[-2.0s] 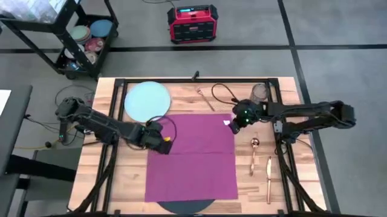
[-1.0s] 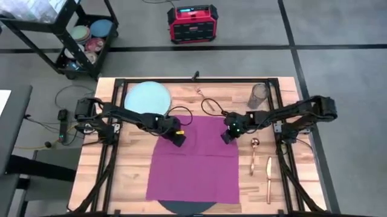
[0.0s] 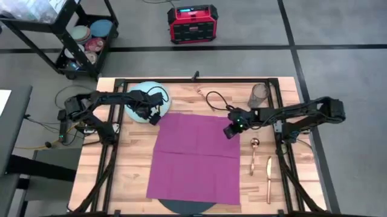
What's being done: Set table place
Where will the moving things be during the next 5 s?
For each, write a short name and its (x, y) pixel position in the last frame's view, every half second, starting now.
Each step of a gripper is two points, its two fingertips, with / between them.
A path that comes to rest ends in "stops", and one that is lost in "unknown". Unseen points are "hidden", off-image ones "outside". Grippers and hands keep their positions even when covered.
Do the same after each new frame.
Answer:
left gripper: (160, 112)/(159, 109) (151, 107)/(151, 104) (156, 107)/(156, 104) (164, 108)/(163, 106) (172, 112)/(170, 110) (181, 126)/(180, 124) (190, 121)/(188, 119) (186, 113)/(184, 110) (180, 103)/(177, 99) (180, 103)/(177, 100) (181, 102)/(177, 102)
right gripper: (229, 127)/(230, 125) (229, 127)/(230, 125) (232, 131)/(233, 128) (235, 135)/(236, 133) (236, 130)/(238, 128) (236, 130)/(238, 127) (237, 129)/(238, 127) (239, 129)/(240, 126) (241, 125)/(242, 121) (244, 125)/(244, 119) (244, 126)/(244, 120)

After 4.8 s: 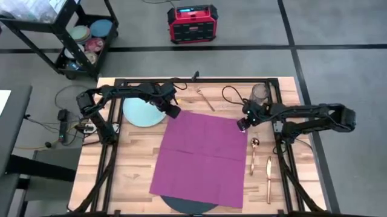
purple cloth napkin: (201, 160) (202, 160) (202, 160) (202, 160) (202, 160) (202, 160) (202, 159) (201, 157) (199, 152) (197, 149) (196, 149)
dark round placemat: (190, 176) (190, 176) (190, 176) (190, 176) (190, 176) (190, 176) (190, 175) (189, 172) (188, 167) (187, 164) (187, 164)
left gripper: (181, 102)/(177, 101) (181, 101)/(177, 104) (182, 102)/(178, 105) (180, 107)/(179, 107) (178, 111)/(180, 109) (178, 111)/(181, 110) (180, 110)/(182, 109) (180, 108)/(182, 107) (179, 103)/(177, 102) (177, 101)/(173, 100) (172, 104)/(169, 103)
right gripper: (244, 126)/(244, 119) (244, 127)/(245, 120) (246, 125)/(246, 122) (246, 125)/(246, 122) (246, 125)/(246, 122) (245, 125)/(246, 122) (245, 124)/(245, 121) (243, 122)/(244, 120) (240, 119)/(241, 116) (237, 117)/(238, 115) (237, 121)/(238, 120)

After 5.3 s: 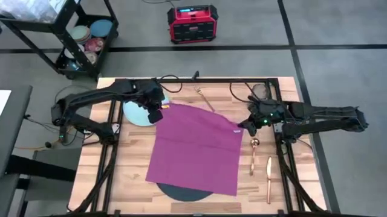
purple cloth napkin: (195, 151) (195, 157) (194, 162) (194, 165) stops
left gripper: (169, 107)/(167, 105) (167, 122)/(165, 120) (166, 135)/(164, 133) (165, 145)/(164, 143) (164, 154)/(163, 151) (162, 159)/(161, 156) (159, 162)/(157, 159) (158, 161)/(153, 155) (156, 146)/(152, 142) (164, 151)/(163, 147) (163, 149)/(163, 146)
right gripper: (238, 126)/(238, 124) (238, 139)/(239, 137) (238, 150)/(239, 148) (237, 159)/(237, 158) (235, 169)/(236, 167) (234, 178)/(234, 175) (236, 184)/(235, 179) (234, 183)/(234, 175) (230, 168)/(227, 162) (226, 156)/(224, 150) (226, 155)/(226, 152)

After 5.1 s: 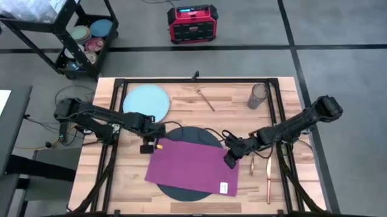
purple cloth napkin: (193, 166) (193, 166) (196, 168) (198, 170) (198, 170) (195, 170) (194, 166) (201, 160) stops
dark round placemat: (187, 164) (187, 164) (190, 166) (193, 168) (193, 169) (190, 170) (190, 168) (197, 162) stops
left gripper: (162, 148)/(163, 145) (169, 153)/(169, 150) (175, 162)/(174, 160) (186, 166)/(185, 164) (194, 159)/(193, 157) (186, 163)/(186, 160) (189, 172)/(189, 169) (199, 159)/(198, 157) (199, 150)/(198, 147) (193, 145)/(193, 140) (191, 151)/(193, 144)
right gripper: (226, 156)/(226, 153) (229, 162)/(229, 159) (228, 153)/(228, 150) (224, 143)/(225, 141) (223, 142)/(223, 140) (223, 147)/(224, 145) (216, 137)/(217, 134) (214, 135)/(215, 132) (217, 147)/(217, 143) (220, 155)/(220, 149) (218, 158)/(220, 149)

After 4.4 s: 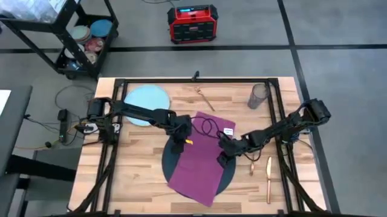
purple cloth napkin: (202, 159) (202, 159) (202, 159) (202, 158) (201, 153) (201, 142) (200, 130) (197, 132) (191, 143) (185, 152) (177, 151)
left gripper: (193, 143)/(193, 139) (192, 149)/(193, 143) (190, 156)/(193, 146) (194, 153)/(195, 148) (196, 148)/(196, 146) (199, 139)/(199, 136) (202, 130)/(201, 127) (202, 130)/(200, 127) (199, 136)/(198, 133) (194, 143)/(193, 140) (178, 151)/(178, 148)
right gripper: (220, 154)/(220, 149) (219, 157)/(220, 149) (217, 160)/(220, 148) (218, 160)/(221, 148) (221, 158)/(223, 146) (225, 153)/(226, 143) (229, 148)/(230, 140) (232, 144)/(233, 137) (235, 141)/(236, 134) (236, 138)/(238, 132) (232, 140)/(234, 134)

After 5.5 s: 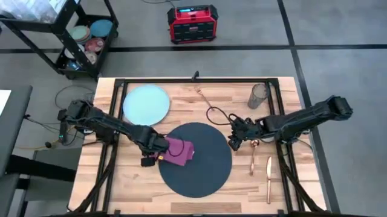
left gripper: (163, 159)/(164, 156) (179, 150)/(178, 147) (187, 148)/(185, 143) (185, 156)/(182, 149) (183, 158)/(180, 151) (183, 155)/(181, 149) (185, 159)/(184, 152) (182, 164)/(181, 157) stops
right gripper: (229, 142)/(229, 136) (217, 144)/(219, 136) (207, 144)/(209, 135) (198, 140)/(199, 133) (194, 136)/(193, 129) (194, 135)/(193, 126) (192, 138)/(192, 128) (191, 136)/(190, 126) (190, 135)/(189, 125) (185, 136)/(186, 130) (178, 122)/(181, 118)

